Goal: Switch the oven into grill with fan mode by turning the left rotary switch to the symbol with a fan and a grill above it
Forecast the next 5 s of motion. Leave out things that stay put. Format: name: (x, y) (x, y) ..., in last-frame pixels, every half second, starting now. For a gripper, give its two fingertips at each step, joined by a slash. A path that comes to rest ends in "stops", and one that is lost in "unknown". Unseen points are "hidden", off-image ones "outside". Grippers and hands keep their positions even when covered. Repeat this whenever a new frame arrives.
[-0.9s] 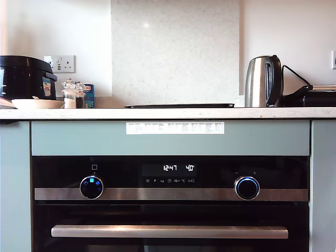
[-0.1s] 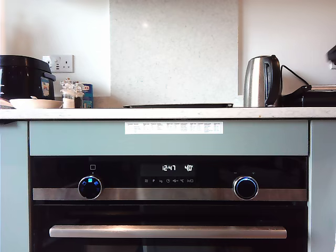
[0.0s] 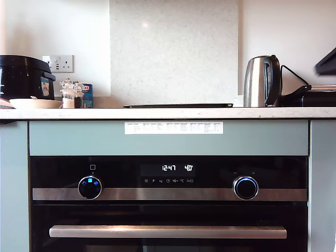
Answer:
left gripper: outside outside (37, 129)/(24, 138) (57, 143)/(44, 161) (78, 156)/(63, 185) (85, 163)/(70, 192) (89, 168)/(73, 195) (92, 173)/(76, 198) (98, 176)/(81, 200) (90, 179)/(72, 202) (79, 182)/(60, 204)
right gripper: (315, 68)/(317, 72) (279, 99)/(281, 105) (275, 111)/(277, 116) (275, 111)/(277, 116) (276, 111)/(278, 116) (277, 112)/(279, 117) stops

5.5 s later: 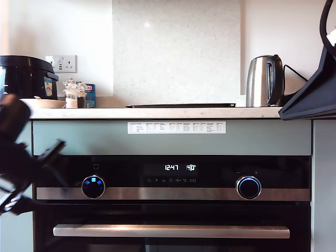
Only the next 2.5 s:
black rotary mode knob with blue symbols: (93, 187) (94, 187) (95, 186) (99, 186) (103, 185) (103, 185)
left gripper: (68, 186)/(47, 206) (80, 180)/(64, 200) (82, 186)/(75, 193) (74, 169)/(70, 172) (62, 147)/(59, 150) (44, 132)/(41, 135)
right gripper: (279, 112)/(281, 118) (280, 113)/(282, 118) (284, 114)/(287, 119) (296, 118)/(298, 124) (307, 125)/(310, 130) (312, 132)/(314, 138)

